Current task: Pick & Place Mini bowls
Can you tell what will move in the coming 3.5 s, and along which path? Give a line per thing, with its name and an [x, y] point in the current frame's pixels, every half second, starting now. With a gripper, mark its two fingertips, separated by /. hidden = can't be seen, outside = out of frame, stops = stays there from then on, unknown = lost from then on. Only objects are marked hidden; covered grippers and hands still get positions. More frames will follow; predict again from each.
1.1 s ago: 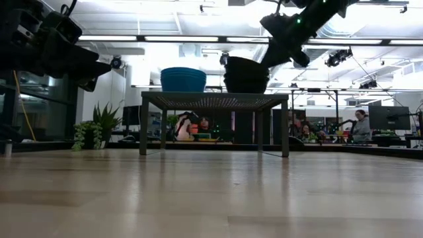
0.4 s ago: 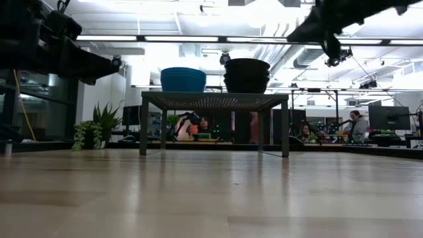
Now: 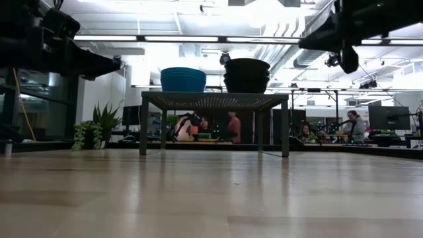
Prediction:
robot's right gripper: [297, 44]/[297, 44] [309, 63]/[309, 63] [319, 70]/[319, 70] [327, 70]/[327, 70] stops

